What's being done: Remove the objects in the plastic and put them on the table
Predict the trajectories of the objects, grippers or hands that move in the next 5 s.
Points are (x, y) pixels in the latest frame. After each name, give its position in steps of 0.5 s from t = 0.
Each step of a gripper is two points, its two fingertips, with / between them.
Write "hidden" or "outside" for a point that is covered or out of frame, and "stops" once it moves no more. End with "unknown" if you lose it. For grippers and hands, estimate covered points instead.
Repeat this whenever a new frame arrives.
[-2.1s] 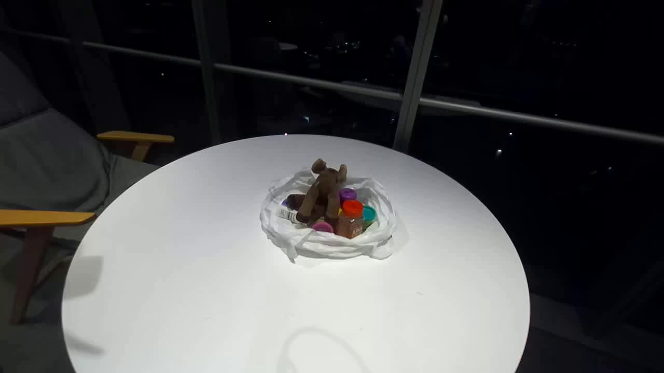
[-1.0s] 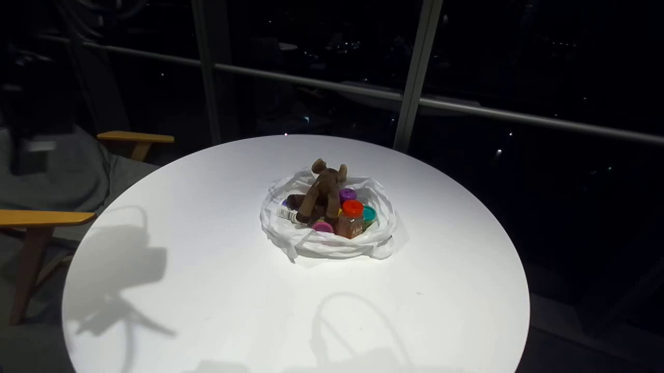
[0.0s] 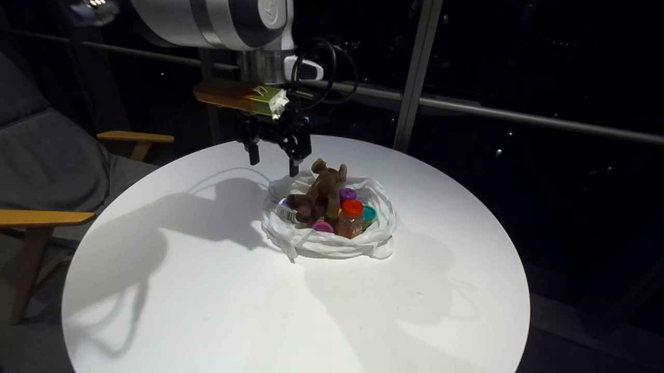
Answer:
brown plush animal: (322, 192) (322, 192) (322, 193) (327, 176) (335, 156) (346, 166) (340, 247) (351, 279) (371, 269) (376, 274) (376, 274)
gripper: (295, 175)/(258, 165) (332, 181)/(300, 174) (339, 187)/(314, 183) (330, 188)/(323, 187) (343, 148)/(338, 147) (357, 151)/(351, 149) (345, 249)/(340, 244) (354, 280)/(350, 274) (378, 250)/(364, 230) (367, 209)/(344, 182) (353, 220)/(332, 195)

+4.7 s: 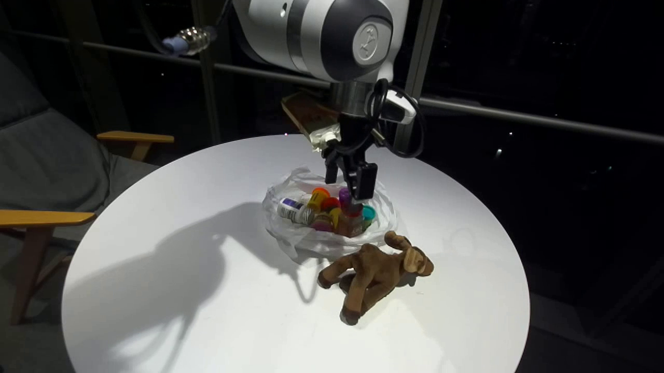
spice jar with red lid: (351, 221) (351, 221) (351, 221) (353, 218) (350, 195) (284, 166) (215, 195) (195, 210) (188, 214) stops
gripper: (353, 212)/(332, 186) (360, 222)/(338, 198) (364, 224)/(347, 206) (370, 224)/(358, 212) (369, 193)/(356, 181) (298, 159)/(285, 150) (227, 196)/(214, 187) (210, 203)/(195, 196) (205, 203)/(184, 192) (249, 184)/(222, 170) (325, 204)/(300, 186)

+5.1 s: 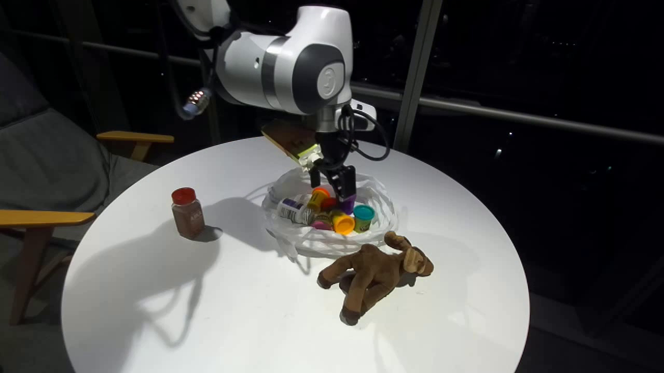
play dough tub with teal lid: (363, 219) (363, 219) (362, 219) (360, 220) (358, 221) (360, 221) (361, 221) (361, 221) (361, 211) (339, 192) (302, 204)
gripper: (340, 207)/(316, 188) (363, 221)/(344, 199) (376, 221)/(359, 199) (376, 229)/(368, 217) (375, 219)/(373, 215) (380, 218)/(369, 201) (374, 225)/(360, 203) (368, 230)/(358, 214) (370, 226)/(362, 214) (352, 188)/(344, 177) (297, 217)/(290, 205)

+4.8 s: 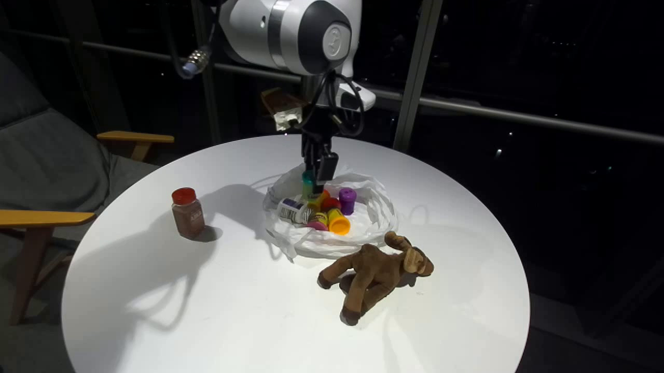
play dough tub with teal lid: (311, 185) (287, 231) (262, 277) (276, 281) stops
purple plastic cup: (348, 201) (348, 201) (348, 201) (348, 201) (348, 201) (348, 201) (348, 201) (348, 201) (348, 201) (348, 202) (333, 195)
gripper: (318, 194)/(311, 182) (272, 263)/(266, 247) (269, 289)/(264, 269) (285, 278)/(273, 249) (291, 214)/(265, 191) (310, 207)/(281, 189) (344, 212)/(319, 193) (355, 207)/(331, 188) (357, 206)/(333, 189) (355, 206)/(343, 196) (359, 200)/(347, 191)

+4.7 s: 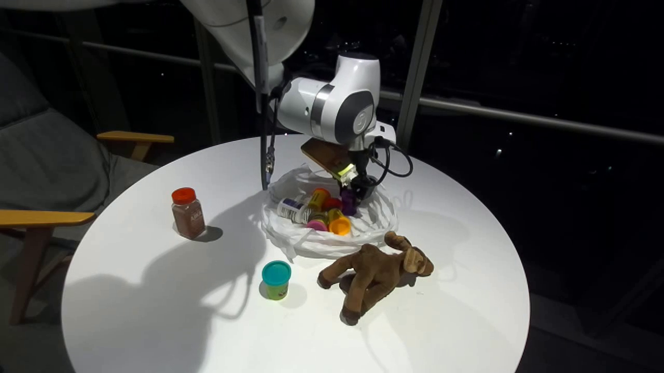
purple plastic cup: (349, 202) (325, 192) (302, 182) (265, 204) (219, 234) (198, 278) (193, 287) stops
red toy strawberry: (333, 206) (339, 206) (345, 205) stops
gripper: (357, 206)/(345, 196) (358, 188)/(346, 179) (323, 169)/(311, 160) (274, 207)/(263, 197) (226, 236)/(214, 223) (203, 280)/(188, 267) (197, 266)/(169, 245) (233, 212)/(199, 196) (276, 203)/(242, 189) (312, 197)/(281, 185) (321, 205)/(292, 193)

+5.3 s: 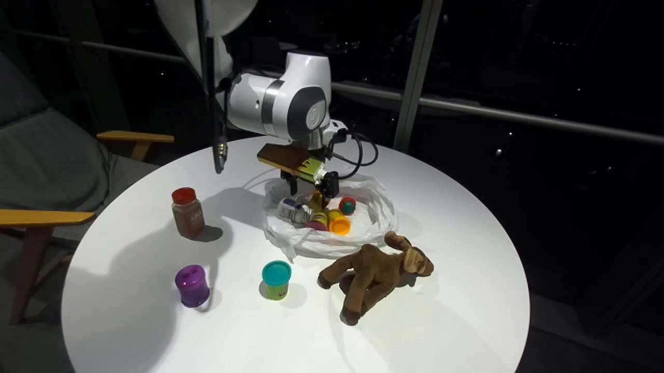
yellow tub with red-orange lid: (319, 200) (319, 200) (318, 194) (318, 187) (277, 197) (226, 212) (184, 238) (154, 261) (168, 268) stops
gripper: (324, 206)/(295, 195) (332, 210)/(304, 201) (331, 206)/(317, 202) (329, 196)/(316, 191) (298, 194)/(285, 189) (238, 221)/(225, 213) (177, 271)/(164, 259) (163, 267)/(150, 254) (178, 259)/(153, 236) (225, 216)/(199, 190) (277, 200)/(255, 176)

